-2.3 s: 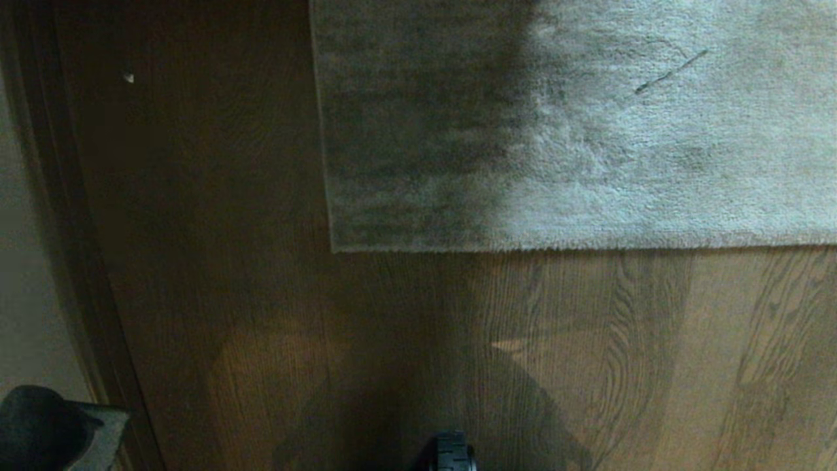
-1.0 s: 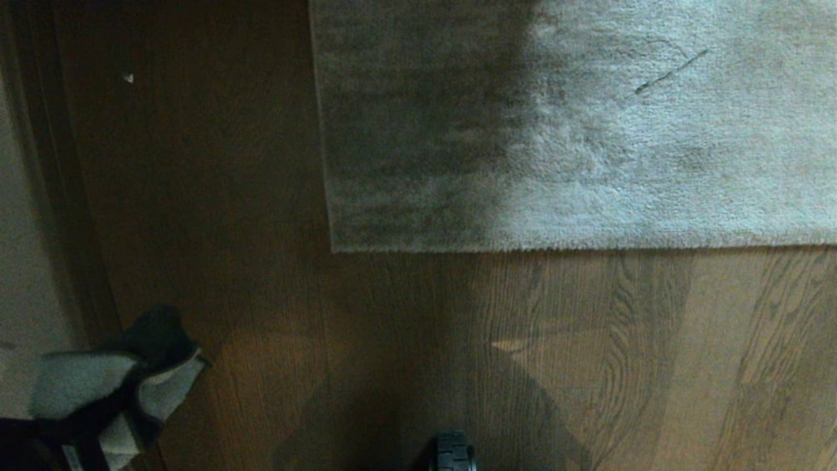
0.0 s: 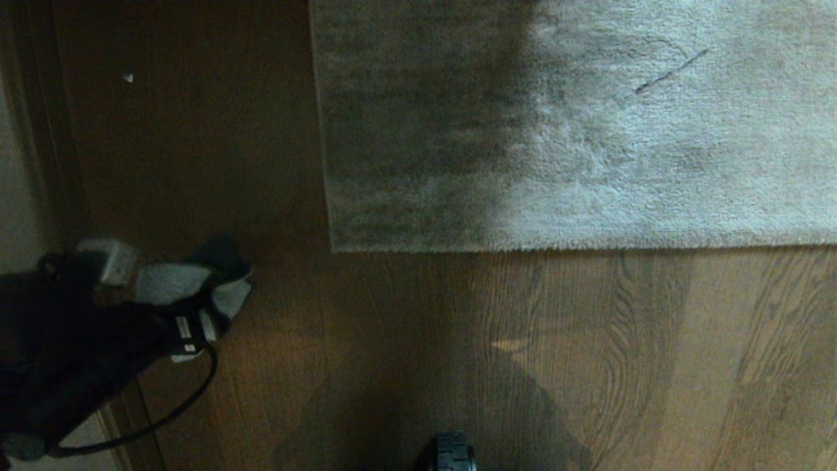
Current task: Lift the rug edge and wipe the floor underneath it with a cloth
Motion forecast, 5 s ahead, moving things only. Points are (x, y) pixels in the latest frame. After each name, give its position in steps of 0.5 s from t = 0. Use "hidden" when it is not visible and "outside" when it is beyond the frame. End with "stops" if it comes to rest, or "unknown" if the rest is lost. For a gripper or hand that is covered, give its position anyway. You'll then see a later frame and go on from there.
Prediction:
grey and dark green cloth: (195, 288) (210, 273) (225, 258) (196, 241) (182, 238) (192, 239) (202, 240) stops
robot's left gripper: (193, 299) (216, 275) (220, 267) (191, 249) (180, 248) (182, 253) (179, 256) (169, 260) (155, 280) (135, 302) (153, 334)

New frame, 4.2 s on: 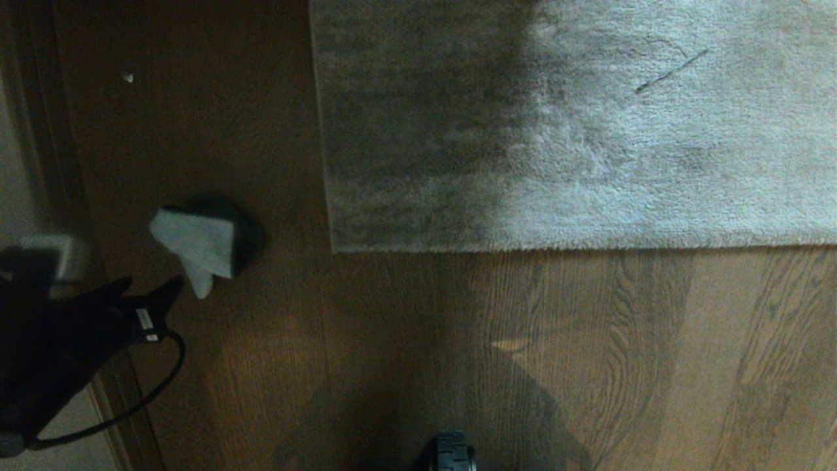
robot's left gripper: (147, 287) (133, 316) (161, 346) (119, 418) outside outside outside outside stops

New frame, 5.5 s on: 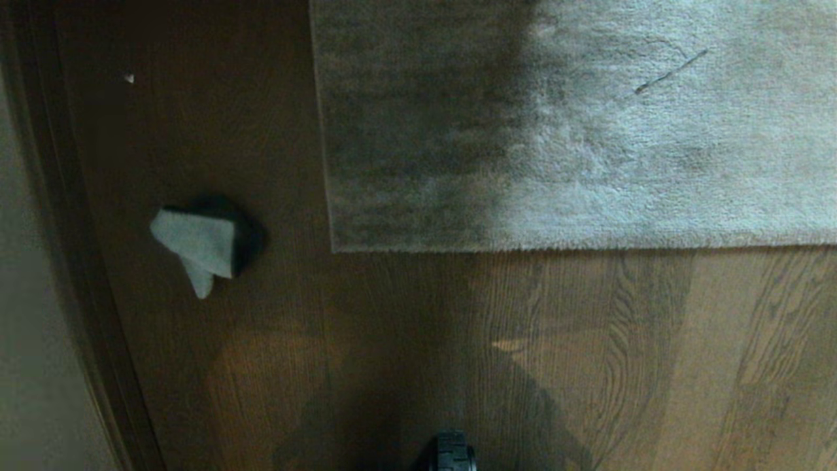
grey and dark green cloth: (207, 241) (216, 246) (236, 259) (253, 273) (267, 287) (277, 302) (287, 318) (293, 334) (298, 351) (302, 368) (305, 386)

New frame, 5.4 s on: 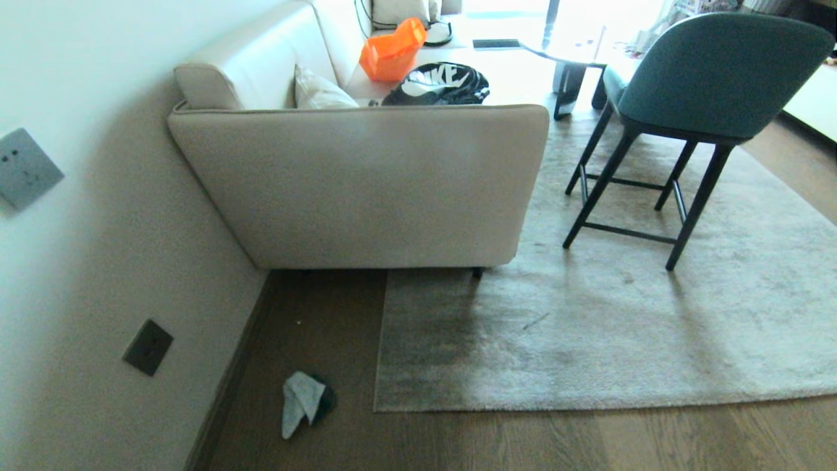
grey and dark green cloth: (307, 400) (307, 414) (307, 418) (307, 419) (307, 419) (307, 419) (310, 424) (315, 431) (319, 439) (324, 447) (329, 454)

